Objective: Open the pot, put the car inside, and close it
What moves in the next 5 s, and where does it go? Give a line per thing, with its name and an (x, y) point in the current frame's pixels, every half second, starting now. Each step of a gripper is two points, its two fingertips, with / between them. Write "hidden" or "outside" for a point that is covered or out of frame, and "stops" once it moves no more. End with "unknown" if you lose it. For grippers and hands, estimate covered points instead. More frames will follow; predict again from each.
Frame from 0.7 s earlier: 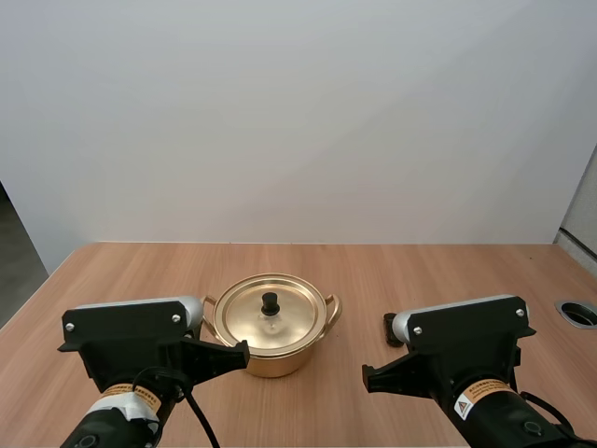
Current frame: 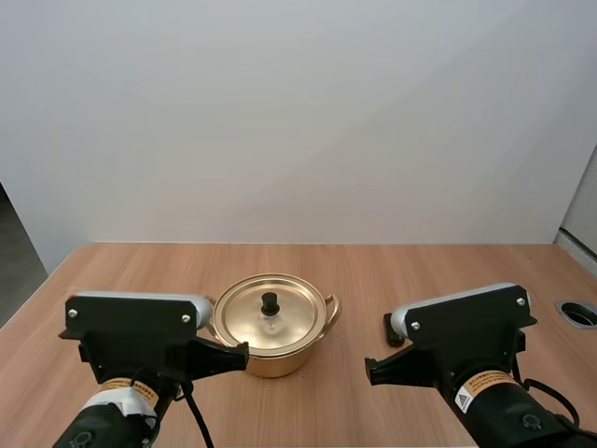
gold pot lid with black knob: (270, 315) (270, 315) (270, 315) (270, 315) (270, 315) (270, 307) (271, 298) (269, 286) (264, 171) (257, 90) (262, 81)
small black toy car: (394, 329) (394, 329) (394, 329) (394, 329) (394, 329) (394, 329) (394, 329) (394, 329) (391, 314) (358, 264) (288, 304)
robot's left gripper: (194, 309)/(194, 309) (197, 273)/(197, 273) (239, 280)/(239, 280) (262, 268)/(270, 272) (269, 286)/(295, 301) (272, 299)/(285, 307) (271, 281)/(284, 290) (269, 268)/(282, 276) (257, 145)/(274, 154) (246, 56)/(267, 65) (251, 54)/(272, 62)
robot's right gripper: (415, 319)/(415, 319) (439, 253)/(439, 253) (423, 280)/(423, 280) (402, 280)/(415, 277) (382, 289)/(418, 280) (382, 293)/(417, 284) (380, 327)/(413, 318) (385, 336)/(408, 330) (388, 324)/(408, 318) (347, 261)/(366, 255) (280, 311)/(296, 301)

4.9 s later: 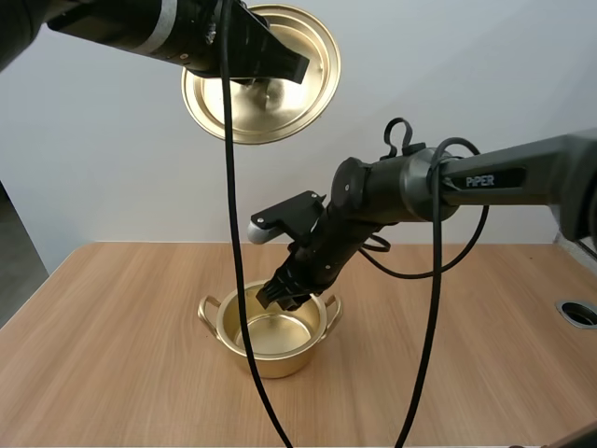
gold pot lid with black knob: (261, 75) (263, 107) (265, 167) (266, 270) (266, 307) (271, 315) stops
small black toy car: (288, 299) (288, 324) (287, 339) (287, 339) (287, 339) hidden hidden hidden hidden hidden hidden
robot's left gripper: (250, 51)/(271, 59) (253, 71)/(274, 79) (262, 156)/(279, 163) (264, 264)/(279, 271) (266, 285)/(280, 292) (267, 289)/(284, 298) (259, 209)/(259, 209) (225, 140)/(225, 140) (185, 189)/(185, 190) (178, 261)/(179, 261) (178, 263)/(178, 263)
robot's right gripper: (281, 303)/(297, 293) (289, 308)/(311, 296) (388, 244)/(389, 244) (406, 236)/(406, 236) (406, 236)/(406, 236) (405, 235)/(405, 235) (392, 232)/(392, 232) (380, 207)/(380, 207) (384, 218)/(384, 218) (390, 248)/(390, 248) (427, 249)/(427, 249)

